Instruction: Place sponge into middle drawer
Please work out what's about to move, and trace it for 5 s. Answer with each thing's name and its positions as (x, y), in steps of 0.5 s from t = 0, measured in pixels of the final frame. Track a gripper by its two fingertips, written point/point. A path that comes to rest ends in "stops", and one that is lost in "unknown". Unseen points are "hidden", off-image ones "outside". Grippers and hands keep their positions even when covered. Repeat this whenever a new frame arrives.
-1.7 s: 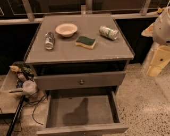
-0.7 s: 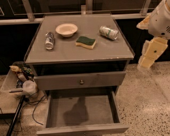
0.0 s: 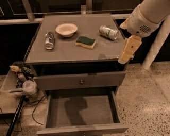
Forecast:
robot gripper: (121, 63)/(120, 26) (119, 61)/(117, 25) (113, 58)/(112, 25) (107, 54)/(107, 26) (100, 50)/(102, 26) (97, 50)/(99, 26) (95, 49)/(97, 27) (93, 48)/(95, 27) (90, 48)/(93, 28) (88, 49)/(92, 29) (87, 51)/(92, 32)

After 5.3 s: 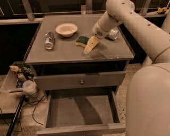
green and yellow sponge: (86, 42) (86, 42) (86, 42) (84, 43) (83, 44) (83, 44) (86, 45) (89, 48) (93, 51) (96, 60) (95, 69)
robot gripper: (86, 53)/(91, 33) (86, 53)/(91, 34) (85, 53)/(90, 36) (86, 51)/(90, 38) (86, 49)/(89, 41) (86, 49)/(89, 41) (88, 51)/(91, 42) (92, 54)/(95, 45) (96, 58)/(99, 47) (99, 68)/(102, 56) (98, 79)/(101, 65)

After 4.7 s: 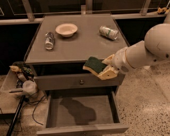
green and yellow sponge: (96, 67) (94, 71) (93, 78) (92, 87) (93, 92) (94, 94) (93, 95) (91, 97) (89, 99) (89, 100) (90, 101)
robot gripper: (99, 76)/(103, 62) (97, 80)/(100, 66) (95, 87)/(99, 73) (94, 95)/(98, 82) (95, 100)/(99, 88) (95, 102)/(99, 90) (94, 103)/(97, 91) (93, 104)/(96, 93) (91, 106)/(94, 95) (91, 107)/(94, 97) (91, 108)/(93, 98)

